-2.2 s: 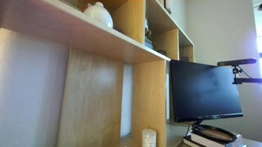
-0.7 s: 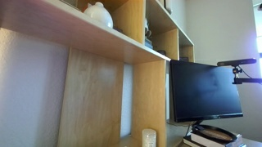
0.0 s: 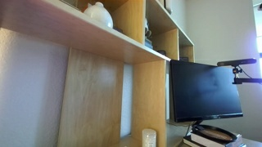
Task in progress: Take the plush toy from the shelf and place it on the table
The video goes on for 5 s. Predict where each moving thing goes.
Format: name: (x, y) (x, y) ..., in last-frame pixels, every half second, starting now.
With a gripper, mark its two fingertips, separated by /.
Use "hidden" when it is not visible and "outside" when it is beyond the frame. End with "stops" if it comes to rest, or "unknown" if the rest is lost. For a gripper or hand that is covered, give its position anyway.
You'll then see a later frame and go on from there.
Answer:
gripper: outside outside outside (253, 34)/(250, 27) (237, 30)/(234, 22) (225, 27)/(221, 19) (220, 31)/(216, 23) (220, 33)/(216, 25) (221, 33)/(216, 26) (211, 24)/(207, 16) (197, 24)/(191, 17)

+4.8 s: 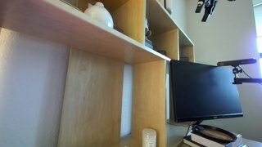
gripper: (202, 21)/(197, 13) (195, 32)/(189, 27) (195, 36)/(190, 32) (195, 36)/(190, 32) (187, 37)/(181, 33) (173, 37)/(167, 33) (165, 33)/(158, 29) (162, 31)/(155, 27) (159, 32)/(153, 28) (156, 32)/(149, 28) (155, 32)/(149, 29)

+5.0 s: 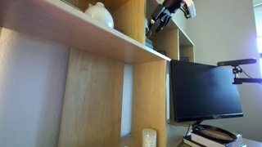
gripper: (155, 32)/(149, 29) (154, 33)/(147, 29) (149, 30)/(142, 26) (147, 29)/(141, 26) (148, 30)/(142, 26) (148, 30)/(142, 27) (149, 31)/(143, 28) (152, 36)/(146, 33) (152, 36)/(146, 34) (150, 32)/(144, 30) (149, 34)/(143, 31)

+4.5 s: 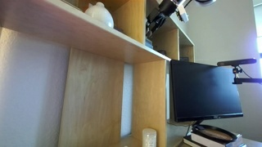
green and white plush toy: (138, 26) (138, 26) (138, 26) (138, 26) (138, 26) (138, 26) (141, 25) (144, 23) (148, 22) (158, 21) (168, 20)
gripper: (150, 32)/(144, 30) (149, 34)/(143, 31) (147, 35)/(143, 34) (145, 35)/(144, 35) (144, 34)/(144, 34) (144, 35)/(144, 35) (146, 34)/(145, 34) (151, 31)/(151, 30) (159, 19)/(159, 18) (166, 6)/(166, 5) outside

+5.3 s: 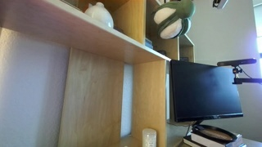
green and white plush toy: (174, 19) (177, 36) (183, 53) (185, 64) hidden hidden hidden hidden hidden hidden hidden
gripper: (172, 1)/(172, 1) (175, 13)/(175, 13) (185, 31)/(185, 31) (192, 41)/(192, 41) (191, 41)/(196, 40) (191, 38)/(199, 35) stops

